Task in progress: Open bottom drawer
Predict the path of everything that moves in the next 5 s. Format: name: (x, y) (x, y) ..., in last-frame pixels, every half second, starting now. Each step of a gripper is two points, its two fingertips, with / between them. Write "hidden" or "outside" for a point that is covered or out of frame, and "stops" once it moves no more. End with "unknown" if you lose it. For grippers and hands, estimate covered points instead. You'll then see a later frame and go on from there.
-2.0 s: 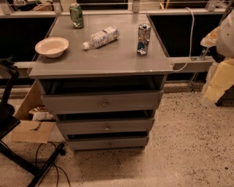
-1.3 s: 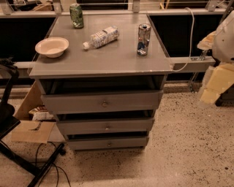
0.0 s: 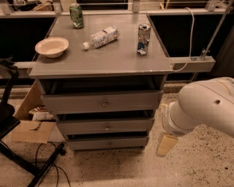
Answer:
robot gripper with yellow fingers: (160, 155)/(162, 106) (157, 158)/(159, 110) (151, 165)/(148, 122) (148, 167)/(147, 127) (146, 169)/(145, 132) (142, 169)/(142, 136) (136, 167)/(137, 137) (133, 164)/(133, 137) (130, 163)/(131, 137) (128, 161)/(129, 137) (128, 157)/(129, 135)

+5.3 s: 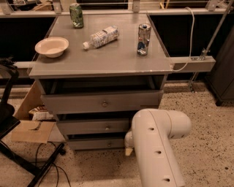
grey wooden drawer with knob: (108, 140) (108, 143) (107, 145) (107, 147) (107, 148) (107, 149) (107, 150) (107, 151) (107, 153) (108, 154) (108, 156)
robot gripper with yellow fingers: (127, 155)/(129, 134) (130, 156)/(130, 140) (132, 157)/(132, 146) (135, 157)/(134, 151) (136, 158)/(135, 153) (136, 159)/(135, 154) (137, 161)/(136, 156) (137, 164)/(136, 158) (138, 167)/(137, 161) (139, 170)/(138, 164) (140, 174)/(139, 168)

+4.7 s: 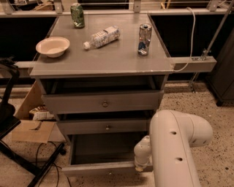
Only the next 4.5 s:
grey wooden drawer with knob: (108, 154) (108, 157) (107, 159) (108, 161) (108, 162) (108, 164) stops
robot gripper with yellow fingers: (139, 171)/(139, 165) (140, 175)/(139, 169) (141, 179)/(140, 173) (142, 182)/(141, 176) (142, 185)/(141, 179) (144, 186)/(143, 184) (145, 186)/(144, 186) (145, 186)/(144, 186) (145, 186)/(144, 185) (145, 186)/(144, 182)

